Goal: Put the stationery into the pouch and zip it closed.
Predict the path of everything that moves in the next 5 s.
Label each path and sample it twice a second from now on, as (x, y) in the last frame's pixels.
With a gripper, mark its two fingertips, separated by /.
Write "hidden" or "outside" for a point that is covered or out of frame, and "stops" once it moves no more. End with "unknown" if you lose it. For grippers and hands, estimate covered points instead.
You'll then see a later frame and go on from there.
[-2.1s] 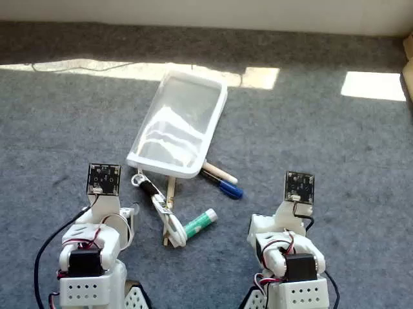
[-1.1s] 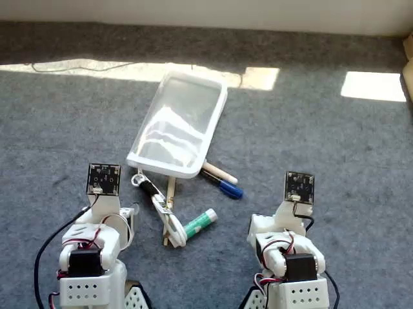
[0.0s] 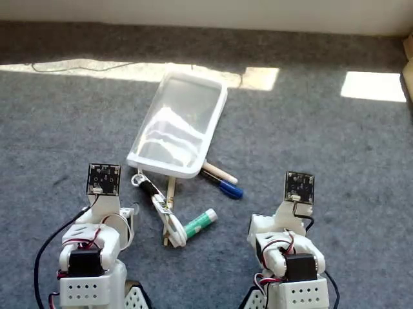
left gripper: (136, 205)/(103, 207) (136, 205)/(103, 207) (137, 205)/(104, 207) (140, 206)/(106, 207) (132, 204)/(98, 208) (122, 202)/(89, 209) (118, 204)/(87, 209) (104, 209)/(85, 210) (94, 205)/(74, 207) (85, 207)/(66, 209) (88, 203)/(66, 209)
right gripper: (274, 217)/(281, 217) (274, 217)/(281, 217) (274, 217)/(281, 217) (274, 217)/(281, 217) (274, 217)/(281, 217) (274, 217)/(280, 217) (274, 216)/(280, 216) (274, 216)/(280, 216) (283, 200)/(289, 200) (265, 172)/(271, 171) (212, 173)/(219, 171)

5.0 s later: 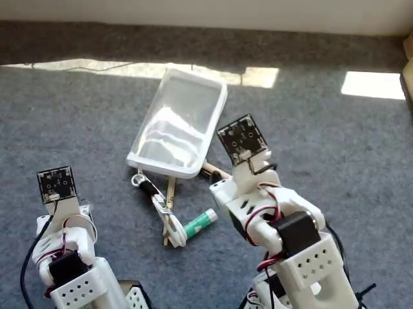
translucent white zipper pouch: (178, 124) (178, 124) (178, 124) (178, 124) (178, 124) (180, 123) (181, 123) (184, 124) (194, 127) stops
coiled white cable zipper pull: (164, 214) (164, 214) (164, 214) (164, 214) (164, 214) (167, 214) (171, 215) (180, 217) (208, 229) stops
left gripper: (88, 203)/(66, 209) (90, 208)/(67, 210) (96, 217)/(68, 214) stops
right gripper: (212, 173)/(219, 171) (157, 184)/(172, 176) (141, 189)/(160, 179) (140, 192)/(161, 181) (143, 193)/(158, 182) (147, 193)/(158, 185) (151, 194)/(160, 187) (160, 197)/(168, 191) (190, 207)/(198, 203) (191, 207)/(199, 203) (195, 204)/(203, 198)

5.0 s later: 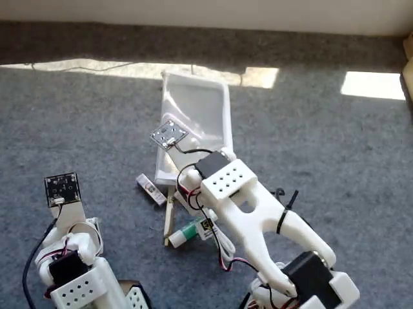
translucent white zipper pouch: (195, 129) (198, 130) (198, 129) (198, 128) (199, 127) (200, 125) (203, 121) (204, 123) (203, 122) (205, 124) (205, 126)
coiled white cable zipper pull: (211, 228) (209, 221) (207, 219) (205, 217) (204, 216) (201, 214) (200, 207) (201, 209) (201, 209) (202, 211) (202, 218)
left gripper: (97, 219)/(69, 216) (97, 219)/(69, 216) (100, 202)/(70, 202) (102, 186)/(71, 188) (146, 186)/(100, 179) (164, 180)/(114, 173) (173, 178)/(126, 168) (177, 168)/(132, 158) (171, 161)/(133, 154) (173, 169)/(136, 164) (174, 163)/(137, 156)
right gripper: (195, 204)/(203, 198) (188, 190)/(197, 185) (185, 186)/(194, 181) (182, 182)/(191, 177) (182, 181)/(191, 176) (182, 177)/(191, 174) (181, 171)/(191, 167) (182, 174)/(191, 170) (181, 174)/(191, 170) (182, 175)/(191, 172) (180, 184)/(189, 179)

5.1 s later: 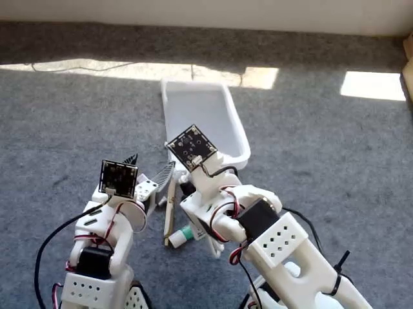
translucent white zipper pouch: (205, 127) (205, 130) (204, 128) (201, 128) (195, 130) (187, 132) (177, 132) (169, 130) (171, 131) (177, 133) (177, 139)
coiled white cable zipper pull: (203, 220) (203, 220) (201, 218) (201, 217) (200, 213) (215, 204) (237, 191) (249, 184) (245, 189) (236, 200) (232, 208)
left gripper: (174, 162)/(137, 154) (175, 174)/(140, 165) (178, 176)/(143, 166) (174, 169)/(144, 159) (159, 166)/(147, 160) (147, 164)/(142, 158) (137, 162)/(131, 157) (130, 161)/(124, 156) (136, 163)/(119, 158) (156, 170)/(110, 162) (157, 172)/(112, 164)
right gripper: (180, 185)/(189, 181) (180, 186)/(189, 182) (178, 185)/(188, 180) (178, 186)/(186, 181) (176, 188)/(184, 182) (190, 182)/(198, 175) (213, 171)/(220, 164) (226, 166)/(233, 159) (224, 170)/(231, 163) (216, 180)/(224, 174) (213, 187)/(221, 181)

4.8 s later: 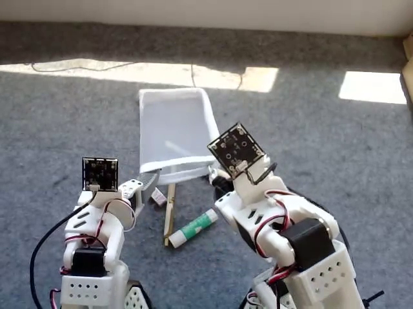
translucent white zipper pouch: (178, 136) (176, 143) (172, 151) (164, 155) (158, 155) (148, 147) (108, 143) (90, 144) stops
coiled white cable zipper pull: (234, 206) (230, 211) (237, 209) (221, 221) (209, 224) (206, 197) (170, 171) (159, 167) (149, 168) (151, 167) (153, 167)
left gripper: (161, 169)/(110, 162) (150, 176)/(115, 167) (132, 171)/(126, 167) (122, 167)/(117, 163) (112, 161)/(107, 156) (100, 150)/(94, 147) (72, 153)/(65, 152) (55, 156)/(48, 156) stops
right gripper: (214, 184)/(222, 178) (212, 192)/(220, 186) (214, 192)/(228, 182) (220, 181)/(246, 171) (223, 170)/(251, 161) (228, 163)/(252, 157) (225, 172)/(249, 163) (201, 158)/(226, 147) (175, 160)/(198, 145) (177, 161)/(198, 149) (186, 160)/(201, 150)

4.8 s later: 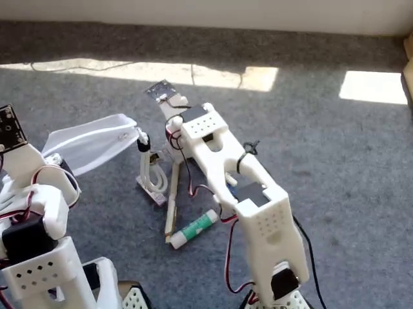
translucent white zipper pouch: (89, 144) (90, 144) (91, 143) (93, 143) (104, 142) (120, 140) (136, 139) (139, 130) (142, 122) stops
coiled white cable zipper pull: (153, 167) (153, 167) (153, 167) (156, 168) (164, 170) (177, 174) (189, 177) (194, 167) (197, 159) hidden hidden
blue pen: (214, 175) (218, 180) (221, 180) (220, 168) (222, 153) (228, 136) (234, 123) (207, 118) (158, 89) (150, 97) (152, 115)
pastel pink and blue pen: (205, 161) (214, 159) (221, 157) hidden hidden hidden (215, 131) hidden hidden hidden hidden
left gripper: (53, 156)/(46, 156) (54, 156)/(48, 156) (55, 156)/(49, 156) (57, 155)/(51, 155) (65, 152)/(59, 151) (76, 148)/(70, 145) (89, 142)/(84, 139) (96, 128)/(90, 126) (98, 120)/(93, 117) stops
right gripper: (182, 161)/(199, 149) (192, 159)/(204, 151) (200, 154)/(208, 149) (200, 141)/(208, 136) (204, 122)/(213, 117) (210, 98)/(220, 93) (219, 79)/(230, 72) (192, 77)/(204, 68) (142, 51)/(156, 41) (133, 61)/(146, 52) (134, 82)/(146, 73)

